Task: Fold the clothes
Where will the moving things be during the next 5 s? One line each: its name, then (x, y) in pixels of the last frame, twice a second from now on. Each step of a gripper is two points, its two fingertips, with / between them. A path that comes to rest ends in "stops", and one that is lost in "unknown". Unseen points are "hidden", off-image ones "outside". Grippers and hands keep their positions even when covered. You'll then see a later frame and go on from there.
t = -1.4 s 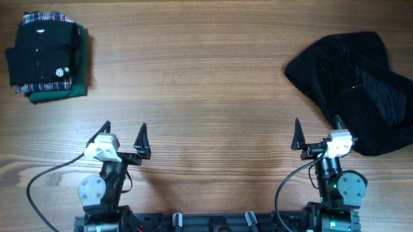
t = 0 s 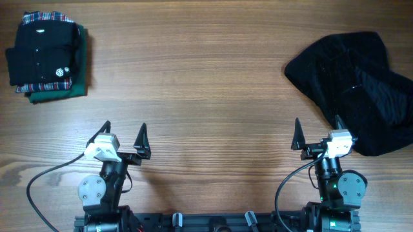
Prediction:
black skirt: (356, 92) (356, 92) (356, 92) (356, 92) (356, 92) (356, 92) (356, 92) (356, 92) (352, 89) (318, 71) (285, 61)
light blue checked cloth: hidden hidden hidden hidden hidden hidden hidden hidden hidden (352, 111) (343, 108)
robot's left gripper: (109, 121)/(142, 123) (109, 121)/(142, 123) (114, 115)/(145, 120) (127, 77)/(153, 75) (182, 59)/(211, 66) (220, 59)/(248, 70) (219, 50)/(248, 60) (217, 49)/(246, 59) (207, 52)/(237, 61) (149, 46)/(181, 43) (119, 36)/(152, 29)
robot's right gripper: (299, 119)/(336, 116) (298, 119)/(334, 115) (299, 115)/(334, 112) (295, 78)/(326, 77) (288, 66)/(314, 67) (351, 68)/(375, 91) (384, 88)/(403, 115) (333, 73)/(357, 83) (335, 78)/(335, 78) (284, 32)/(284, 32) (236, 9)/(237, 9)

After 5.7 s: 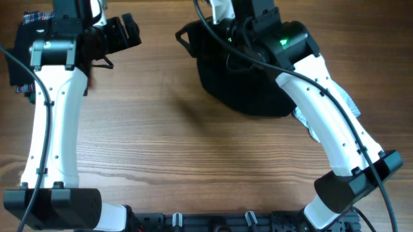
black skirt: (247, 72) (234, 79) stops
light blue checked cloth: (325, 104) (325, 104) (325, 104) (325, 104) (325, 104) (332, 96) (368, 80) (366, 94) (356, 102) stops
robot's left gripper: (103, 40)/(136, 29) (105, 40)/(138, 29) (135, 42)/(167, 35) (137, 45)/(169, 39) (137, 47)/(169, 40) (137, 48)/(169, 42) (137, 48)/(169, 42) (137, 50)/(169, 43) (137, 51)/(168, 45) stops
robot's right gripper: (179, 35)/(208, 24) (270, 24)/(305, 29) (309, 75)/(336, 89) (309, 79)/(330, 89) (310, 87)/(327, 95) (337, 85)/(337, 86) outside (401, 44)/outside (338, 97)/(339, 97) (339, 110)/(340, 110) (369, 112)/(369, 113)

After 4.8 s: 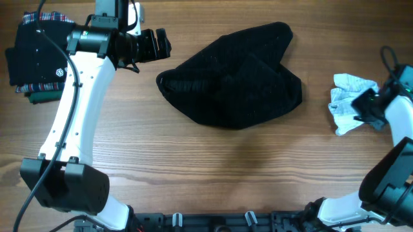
black skirt: (234, 79) (234, 79) (234, 79) (234, 79) (234, 79) (234, 79) (234, 79) (234, 79) (235, 80) (236, 80) (240, 68)
light blue checked cloth: (356, 102) (356, 102) (357, 102) (369, 105) (378, 105) stops
robot's left gripper: (137, 54)/(168, 47) (134, 54)/(166, 47) (133, 53)/(165, 47) (133, 53)/(165, 47) (133, 53)/(165, 47) (138, 63)/(167, 53) (132, 75)/(158, 60) (139, 81)/(163, 67) (152, 79)/(170, 69) (172, 79)/(174, 79) (168, 62)/(168, 62)
robot's right gripper: (363, 112)/(363, 112) (336, 91)/(336, 91) (320, 100)/(320, 100) (363, 114)/(364, 114) (358, 84)/(368, 95) (289, 45)/(313, 48) (250, 51)/(274, 52) (242, 63)/(261, 64) (261, 78)/(262, 78) (267, 77)/(268, 77) (275, 52)/(276, 52)

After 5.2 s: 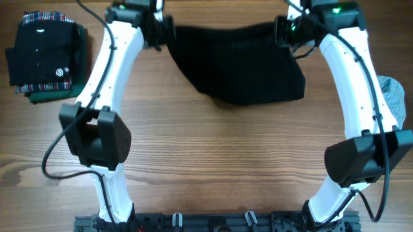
black skirt: (241, 63) (236, 42) (229, 50) (229, 76) (228, 72) (228, 59) (228, 46) (229, 46) (229, 70) (230, 95) (227, 101)
robot's left gripper: (166, 35)/(166, 35) outside outside (101, 19)/(101, 19) outside outside outside outside (103, 35)/(103, 35) (103, 62)/(103, 62) (126, 36)/(126, 36)
robot's right gripper: (279, 34)/(281, 34) outside (346, 1)/(348, 0) (337, 33)/(338, 33) (333, 29)/(334, 29) outside outside outside (350, 45)/(352, 45) (345, 63)/(346, 63) (317, 43)/(318, 43)

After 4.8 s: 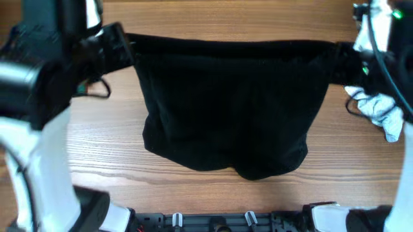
black skirt: (228, 104) (224, 94) (220, 89) stops
robot's left gripper: (119, 44)/(120, 44) (138, 20)/(138, 20) (147, 13)/(147, 13) (148, 18)/(155, 16) (109, 14)/(139, 2) (141, 44)/(156, 41) (164, 41)/(164, 41) (172, 47)/(172, 47) (172, 45)/(172, 45) (176, 51)/(176, 51) (176, 50)/(176, 50)
robot's right gripper: (323, 56)/(324, 56) (302, 25)/(303, 25) (284, 12)/(285, 12) (276, 9)/(278, 10) outside/(312, 3) (270, 34)/(297, 37) (269, 30)/(288, 31) (264, 38)/(278, 39) (263, 44)/(273, 45) (269, 38)/(282, 39) (269, 40)/(273, 40)

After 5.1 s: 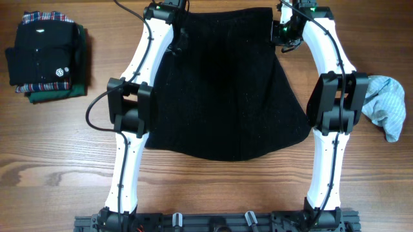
black skirt: (221, 88) (221, 88) (223, 79) (223, 79) (223, 79) (223, 79) (223, 79) (227, 78) (245, 77) (263, 79) (271, 81)
light blue checked cloth: (379, 104) (379, 104) (379, 104) (379, 104) (379, 104) (379, 104) (379, 104) (379, 104) (380, 104) (384, 100) (386, 98)
robot's left gripper: (176, 50)/(176, 50) (176, 50)/(176, 50) (176, 50)/(176, 50) (172, 53)/(172, 53) (148, 41)/(148, 41) (110, 9)/(111, 9) (85, 11)/(87, 10) (86, 14)/(88, 13) (86, 14)/(88, 13) (105, 9)/(106, 9) (157, 29)/(167, 30)
robot's right gripper: (267, 39)/(274, 40) (268, 38)/(269, 38) (271, 10)/(272, 10) (274, 21)/(302, 24) (273, 45)/(292, 49) (238, 82)/(238, 82) (227, 106)/(227, 106) (236, 111)/(237, 111) (277, 83)/(277, 84) (299, 78)/(301, 80) (278, 37)/(307, 42)

